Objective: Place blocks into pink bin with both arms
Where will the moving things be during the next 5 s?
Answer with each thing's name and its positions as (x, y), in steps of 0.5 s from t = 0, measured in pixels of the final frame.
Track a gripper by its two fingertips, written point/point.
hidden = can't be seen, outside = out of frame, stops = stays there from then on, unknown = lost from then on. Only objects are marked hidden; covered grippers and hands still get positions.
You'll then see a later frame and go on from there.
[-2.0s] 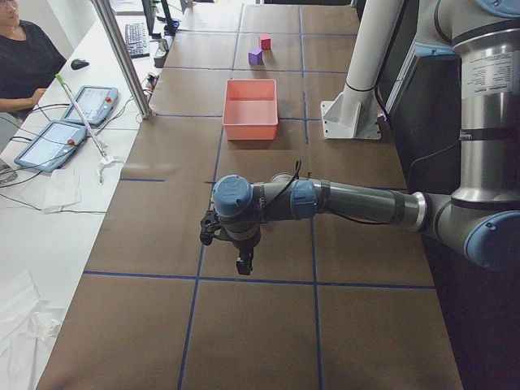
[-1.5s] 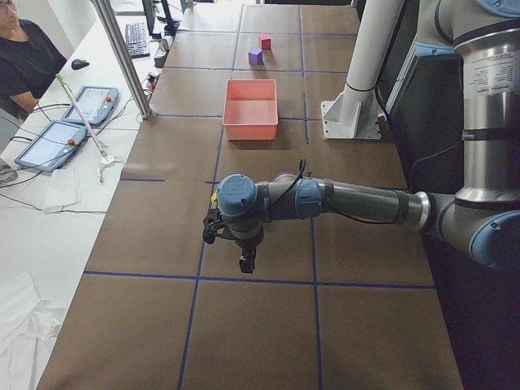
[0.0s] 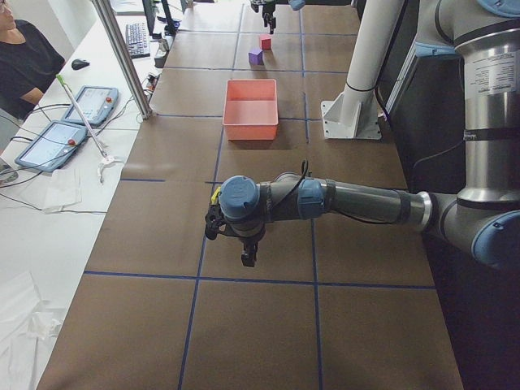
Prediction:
red block: (265, 41) (265, 41) (264, 41) (265, 45) (267, 57) (269, 70) (265, 92) (262, 110) stops
robot's left gripper: (253, 259)/(258, 229) (253, 258)/(258, 228) (255, 256)/(260, 227) (257, 255)/(262, 226) (259, 261)/(264, 231) (258, 258)/(263, 229) (252, 247)/(260, 219) (249, 231)/(258, 206) (251, 220)/(260, 200) (253, 215)/(262, 197) (249, 217)/(259, 201)
robot's right gripper: (272, 36)/(267, 29) (270, 42)/(265, 36) (268, 47)/(263, 42) (266, 43)/(262, 39) (266, 43)/(262, 39) (270, 74)/(268, 71) (265, 94)/(265, 89) (265, 86)/(265, 81) (266, 69)/(267, 64) stops

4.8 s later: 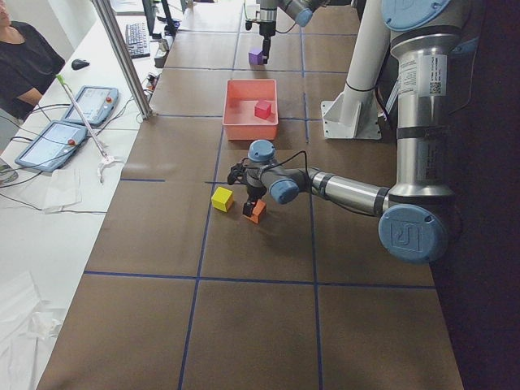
orange block: (256, 211) (256, 211) (253, 173) (251, 134) (254, 130) (256, 126) stops
robot's left gripper: (249, 216)/(259, 199) (253, 221)/(262, 206) (259, 194)/(265, 182) (254, 124)/(255, 111) (258, 114)/(257, 100) (257, 115)/(257, 97) stops
robot's right gripper: (266, 65)/(267, 61) (266, 65)/(267, 61) (263, 62)/(265, 58) (258, 52)/(259, 47) (253, 48)/(256, 41) (255, 51)/(258, 43) (254, 55)/(258, 46) (255, 57)/(260, 49) (257, 61)/(262, 52) (253, 62)/(257, 56) (246, 59)/(249, 53)

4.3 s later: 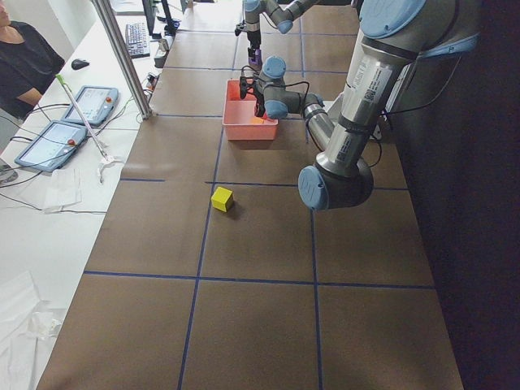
purple block: (254, 57) (256, 64) (257, 71) (258, 80) (259, 92) (259, 96) (259, 96) (259, 96) (259, 96) (259, 96) hidden
yellow block: (222, 199) (222, 199) (222, 199) (222, 199) (222, 199) (222, 199) (223, 199) (223, 180) (223, 161) (223, 142) (240, 117)
robot's left gripper: (257, 115)/(256, 96) (255, 115)/(255, 97) (257, 114)/(257, 95) (256, 136)/(257, 117) (238, 175)/(245, 157) (219, 201)/(231, 185) (213, 204)/(225, 188) (214, 208)/(225, 192) (219, 206)/(226, 195) (224, 150)/(228, 139) (242, 108)/(242, 95)
robot's right gripper: (255, 62)/(259, 55) (248, 60)/(252, 55) (248, 64)/(251, 60) (260, 86)/(263, 80) (262, 83)/(265, 76) (265, 64)/(268, 59) (266, 63)/(269, 57) (266, 63)/(269, 58) (265, 63)/(269, 57) (263, 57)/(267, 51) (261, 53)/(265, 47)

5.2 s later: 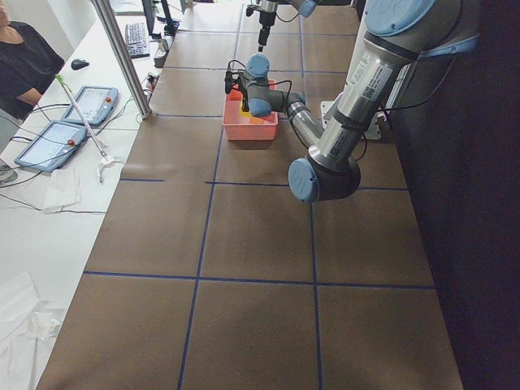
robot's left gripper: (244, 109)/(245, 92) (243, 112)/(244, 93) (231, 140)/(235, 121) (218, 193)/(228, 171) (212, 246)/(226, 220) (228, 275)/(238, 246) (244, 282)/(249, 252) (243, 277)/(250, 248) (246, 274)/(253, 245) (246, 268)/(252, 240) (246, 267)/(253, 238)
robot's right gripper: (261, 53)/(265, 47) (261, 51)/(264, 45) (257, 35)/(259, 29) (256, 17)/(256, 11) (260, 10)/(258, 4) (266, 8)/(264, 3) (267, 7)/(265, 1) (268, 8)/(266, 2) (269, 9)/(267, 3) stops

